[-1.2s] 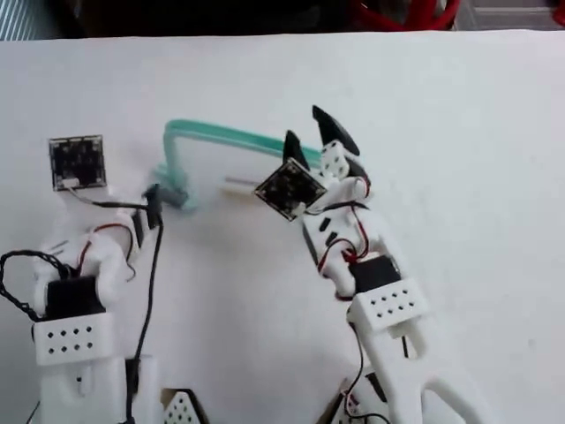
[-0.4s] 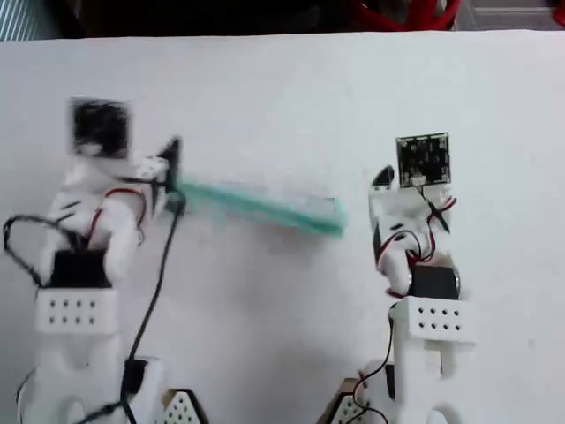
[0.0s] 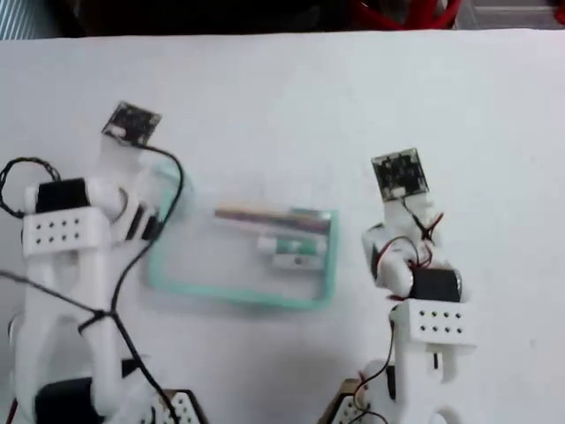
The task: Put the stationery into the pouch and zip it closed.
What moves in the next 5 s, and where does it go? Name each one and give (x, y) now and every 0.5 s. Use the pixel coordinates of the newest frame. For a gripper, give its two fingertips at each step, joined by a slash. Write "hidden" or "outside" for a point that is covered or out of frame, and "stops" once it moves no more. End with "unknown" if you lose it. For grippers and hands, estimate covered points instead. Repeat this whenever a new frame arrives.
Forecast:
clear pouch with teal zipper: (245, 248) (245, 248) (245, 248) (250, 238) (256, 226) (259, 221) stops
orange pencil: (269, 214) (269, 214) (269, 214) (271, 203) (272, 191) (273, 185) stops
dark pencil: (272, 221) (272, 221) (272, 221) (272, 210) (273, 196) (273, 190) stops
green and white glue stick: (291, 246) (291, 246) (291, 246) (295, 232) (299, 215) (301, 208) stops
white eraser: (298, 261) (298, 261) (298, 261) (302, 247) (308, 228) (311, 221) stops
left gripper: (124, 210)/(159, 221) (109, 210)/(139, 221) (137, 197)/(157, 200) (159, 190)/(177, 190) (176, 186)/(196, 185) (154, 154)/(178, 155) (80, 124)/(95, 120) (73, 200)/(81, 199) (104, 238)/(114, 237) (140, 260)/(153, 257) (157, 295)/(170, 296)
right gripper: (379, 226)/(391, 226) (356, 236)/(371, 235) (348, 227)/(364, 224) (341, 209)/(357, 205) (333, 189)/(350, 186) (341, 153)/(356, 151) (366, 155)/(379, 154) (394, 230)/(403, 228) (379, 256)/(388, 253) (354, 266)/(362, 263) (341, 290)/(350, 287)

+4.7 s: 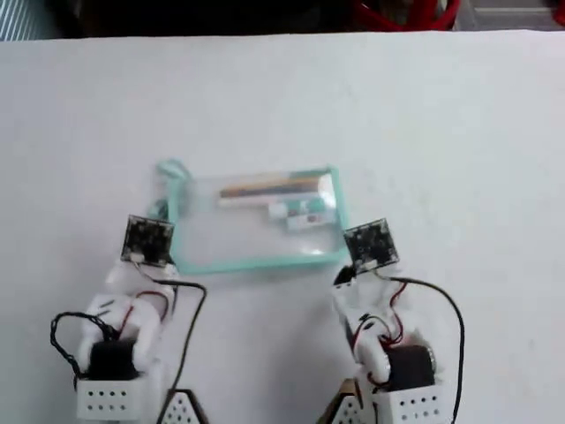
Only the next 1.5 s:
left gripper: (154, 269)/(169, 265) (157, 295)/(170, 296) stops
right gripper: (343, 269)/(352, 267) (349, 291)/(358, 289) (357, 293)/(365, 291) (357, 293)/(365, 291)

